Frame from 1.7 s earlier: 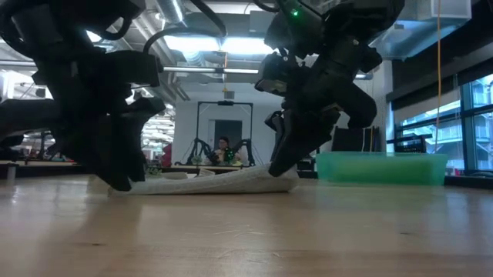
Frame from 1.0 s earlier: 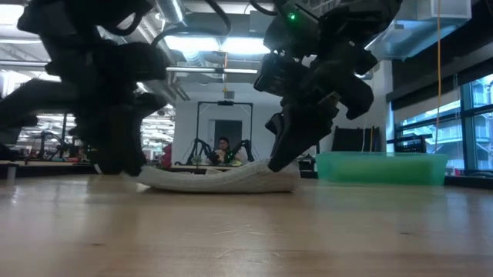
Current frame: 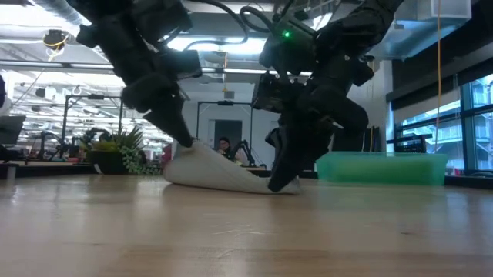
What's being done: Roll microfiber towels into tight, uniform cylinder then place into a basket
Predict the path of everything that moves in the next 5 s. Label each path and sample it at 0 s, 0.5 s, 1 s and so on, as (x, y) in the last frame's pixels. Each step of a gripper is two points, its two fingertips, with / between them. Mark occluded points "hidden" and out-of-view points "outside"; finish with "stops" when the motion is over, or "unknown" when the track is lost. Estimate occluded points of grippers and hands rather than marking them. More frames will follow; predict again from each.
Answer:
white microfiber towel: (226, 172) (229, 179) (235, 174) (238, 169) (233, 171) (224, 172) (219, 171) (218, 174) stops
robot's left gripper: (190, 145)/(190, 145) (200, 162)/(200, 162) (199, 182)/(199, 182) (190, 186)/(190, 186) (190, 185)/(190, 185) (196, 153)/(196, 153) (181, 159)/(181, 159) (172, 159)/(172, 159) (167, 166)/(167, 166) (170, 175)/(170, 175) (170, 176)/(170, 176)
robot's right gripper: (274, 191)/(274, 191) (273, 191)/(272, 191) (268, 177)/(268, 177) (256, 146)/(256, 146) (271, 166)/(271, 166) (277, 176)/(277, 176) (253, 155)/(253, 155) (256, 176)/(256, 176) (257, 176)/(257, 177) (257, 177)/(257, 177) (251, 156)/(252, 156)

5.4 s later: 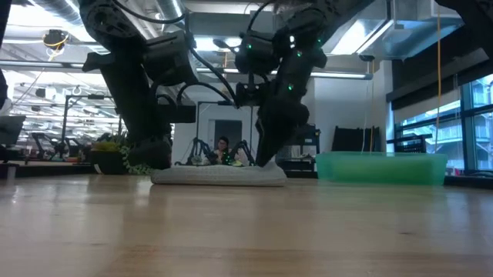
robot's left gripper: (169, 177)/(169, 177) (169, 177)/(169, 177) (169, 175)/(169, 177) (176, 141)/(176, 145) (166, 156)/(163, 158) (166, 157)/(163, 159) (168, 156)/(166, 157) (170, 155)/(167, 157) (172, 155)/(168, 159) (166, 180)/(162, 185) (164, 182)/(164, 182)
robot's right gripper: (261, 164)/(259, 163) (264, 184)/(262, 181) (262, 184)/(260, 181) (261, 184)/(259, 181) (261, 184)/(259, 181) (260, 184)/(259, 181) (260, 183)/(258, 181) (259, 183)/(258, 181) stops

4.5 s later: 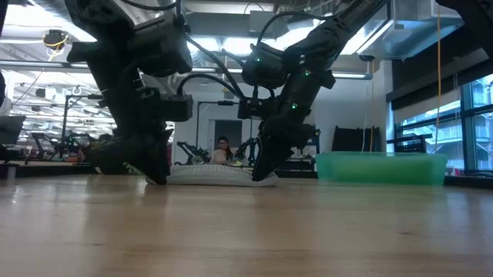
white microfiber towel: (211, 175) (212, 174) (213, 173) (215, 171) (222, 171) (230, 170) (236, 171) (241, 173) (247, 174) (244, 172) (243, 172)
robot's left gripper: (166, 180)/(162, 185) (164, 182)/(164, 182) (174, 163)/(174, 163) (179, 157)/(179, 157) (191, 154)/(191, 154) (207, 145)/(207, 145) (218, 143)/(218, 143) (229, 153)/(229, 153) (231, 168)/(231, 168) (220, 178)/(220, 178) (213, 183)/(213, 183)
robot's right gripper: (256, 182)/(255, 179) (256, 182)/(255, 179) (256, 182)/(255, 179) (256, 182)/(255, 179) (255, 181)/(255, 179) (255, 181)/(254, 179) (256, 181)/(255, 179) (257, 182)/(256, 179) (257, 182)/(255, 179) (269, 165)/(267, 163) (279, 159)/(273, 157)

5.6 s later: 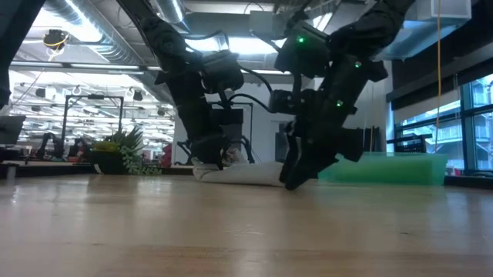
white microfiber towel: (243, 173) (246, 168) (250, 169) (249, 170) (246, 172) (245, 169) (243, 167) (241, 168) (238, 170) (235, 172) (233, 173)
robot's left gripper: (215, 185)/(215, 185) (214, 185)/(214, 185) (214, 185)/(214, 185) (214, 185)/(214, 185) (214, 185)/(214, 185) (214, 186)/(214, 186) (209, 187)/(209, 187) (205, 187)/(205, 187) (201, 175)/(201, 175) (204, 157)/(204, 157) (197, 175)/(197, 175)
robot's right gripper: (288, 189)/(283, 182) (276, 174)/(275, 163) (281, 147)/(278, 139) (284, 173)/(283, 163) (283, 187)/(282, 176) (280, 182)/(280, 181) (270, 158)/(270, 158) (275, 161)/(275, 161) (277, 179)/(277, 180) stops

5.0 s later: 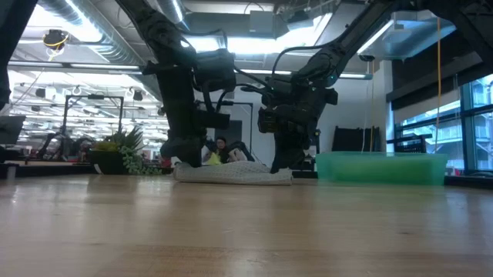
robot's right gripper: (278, 182)/(278, 182) (276, 179)/(276, 181) (272, 180)/(272, 181) (270, 175)/(272, 180) (270, 155)/(273, 160) (262, 132)/(262, 139) (268, 165)/(267, 167) (274, 179)/(273, 179) (267, 173)/(266, 173) stops

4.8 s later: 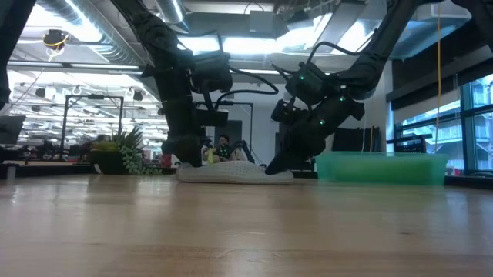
white microfiber towel: (234, 172) (235, 172) (235, 172) (235, 172) (236, 172) (237, 172) (245, 170) (247, 172) stops
robot's left gripper: (195, 182)/(195, 182) (196, 182)/(195, 182) (199, 178)/(199, 178) (201, 177)/(201, 178) (203, 177)/(202, 178) (203, 177)/(203, 177) (210, 175)/(210, 176) (212, 174)/(212, 175) stops
robot's right gripper: (266, 173)/(266, 173) (266, 172)/(265, 172) (266, 172)/(265, 172) (266, 172)/(265, 172) (266, 172)/(265, 172) (264, 170)/(264, 170) (259, 159)/(260, 154) (256, 159)/(254, 152) (253, 176)/(250, 169) (253, 184)/(251, 176) (255, 187)/(256, 180)

